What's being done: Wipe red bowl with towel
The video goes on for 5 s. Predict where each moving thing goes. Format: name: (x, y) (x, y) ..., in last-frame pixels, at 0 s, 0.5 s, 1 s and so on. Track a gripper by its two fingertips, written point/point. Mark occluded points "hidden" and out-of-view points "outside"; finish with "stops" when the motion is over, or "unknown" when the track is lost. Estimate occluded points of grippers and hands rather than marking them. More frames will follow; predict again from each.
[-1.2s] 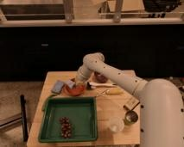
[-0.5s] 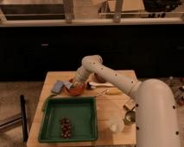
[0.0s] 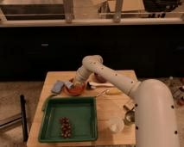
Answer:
small gray-blue towel: (69, 85) (72, 83) (69, 82) (66, 82) (68, 85) (70, 87) (73, 84) (74, 82) (68, 83) (66, 88) (70, 90)
robot's right gripper: (73, 84)/(73, 83) (76, 83)/(76, 82) (75, 80)/(76, 79) (71, 81)/(71, 80) (71, 85)/(71, 84) (77, 86)/(76, 86) (82, 85)/(82, 84) (78, 81)/(78, 80) (72, 82)/(72, 81) (71, 86)/(70, 86) (75, 89)/(75, 88)

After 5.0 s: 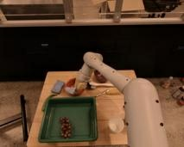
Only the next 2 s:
small gray-blue towel: (70, 90) (74, 86) (73, 83) (67, 84) (66, 88)
robot's right gripper: (75, 89)/(75, 88) (80, 86)/(79, 85) (78, 82)/(78, 81) (71, 82)/(71, 81) (70, 86)/(70, 85)

